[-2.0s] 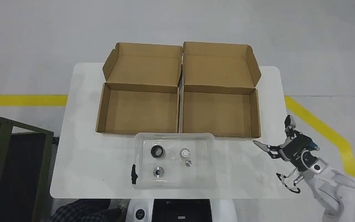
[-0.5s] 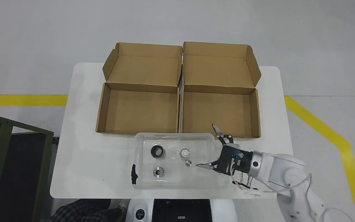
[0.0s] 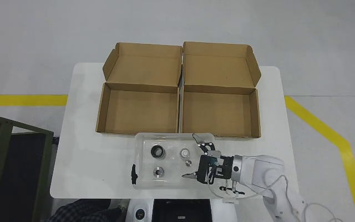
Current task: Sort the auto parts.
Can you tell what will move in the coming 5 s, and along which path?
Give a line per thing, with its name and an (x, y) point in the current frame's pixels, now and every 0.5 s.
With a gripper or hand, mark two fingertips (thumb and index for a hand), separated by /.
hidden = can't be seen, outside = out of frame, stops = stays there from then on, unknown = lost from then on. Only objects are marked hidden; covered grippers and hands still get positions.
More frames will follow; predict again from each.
white plastic bottle: (185, 154) (185, 154) (185, 154) (185, 154) (185, 154) (183, 154) (182, 146) (192, 133) (207, 118) (208, 111) (197, 111)
robot's right gripper: (183, 178)/(191, 136) (180, 178)/(187, 138) (179, 175)/(185, 140) (178, 164)/(182, 146) (178, 160)/(180, 149) (176, 160)/(178, 147) (175, 154)/(178, 140) (186, 139)/(190, 123) (206, 125)/(210, 108) (203, 118)/(208, 101) (189, 117)/(193, 103)

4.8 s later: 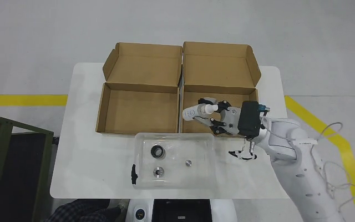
white plastic bottle: (199, 112) (193, 110) (194, 108) (195, 106) stops
robot's right gripper: (194, 117)/(198, 103) (187, 113)/(192, 101) (187, 109)/(191, 99) (188, 107)/(193, 97) (188, 115)/(201, 87) (191, 123)/(205, 86) (190, 154)/(198, 111) (191, 173)/(193, 131) (190, 176)/(189, 138) (190, 178)/(187, 145) (190, 178)/(186, 148)

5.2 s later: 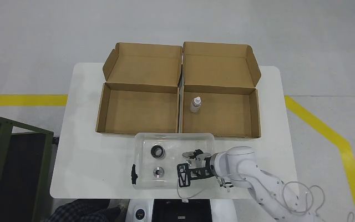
small bottle with silver cap: (189, 163) (189, 163) (186, 163) (182, 162) (182, 154) (190, 132) (199, 116) (206, 109) (207, 110) (207, 112) hidden
robot's right gripper: (189, 175)/(186, 152) (187, 169)/(185, 158) (184, 167)/(183, 161) (177, 168)/(176, 161) (178, 159)/(178, 151) (185, 137)/(186, 130) (194, 120)/(196, 113) (200, 112)/(202, 105) (203, 114)/(205, 108) stops

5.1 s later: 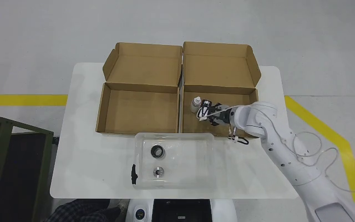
robot's right gripper: (203, 115)/(204, 110) (201, 118)/(204, 106) (205, 115)/(209, 101) (197, 128)/(201, 112) (175, 155)/(175, 138) (166, 161)/(165, 143) (160, 163)/(159, 145) (158, 162)/(157, 142) (155, 165)/(154, 141) (152, 162)/(152, 146) (151, 162)/(151, 145)

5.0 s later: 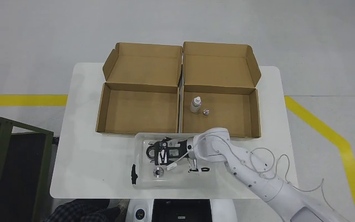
black cylindrical bearing: (154, 152) (160, 141) (167, 129) (166, 121) (161, 115) (158, 104) (157, 102) (159, 103) (160, 104) stops
white handheld controller: hidden hidden hidden hidden hidden hidden (43, 218) (48, 215) (51, 215) hidden hidden
human hand: outside outside outside outside outside outside (55, 218)/(30, 221) (61, 212)/(35, 215) (64, 212)/(39, 215) outside outside
robot's right gripper: (151, 162)/(151, 145) (156, 153)/(157, 135) (164, 137)/(167, 118) (160, 131)/(164, 112) (155, 124)/(160, 106) (153, 114)/(159, 98) (153, 110)/(158, 95) (154, 109)/(159, 95) (156, 111)/(160, 98) (156, 115)/(164, 87) (152, 127)/(160, 92)

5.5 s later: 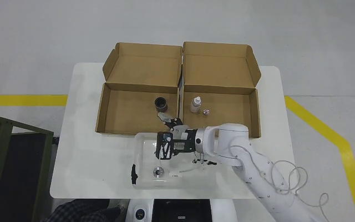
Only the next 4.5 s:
silver metal bushing: (159, 172) (159, 172) (159, 172) hidden hidden hidden hidden (155, 166) (157, 155) (160, 147)
robot's right gripper: (156, 155)/(159, 115) (157, 174)/(155, 135) (160, 180)/(156, 145) (162, 182)/(158, 151) (160, 181)/(156, 156) (158, 180)/(155, 163) (155, 177)/(153, 166) (152, 173)/(151, 161) (152, 163)/(152, 150) (160, 146)/(162, 132)

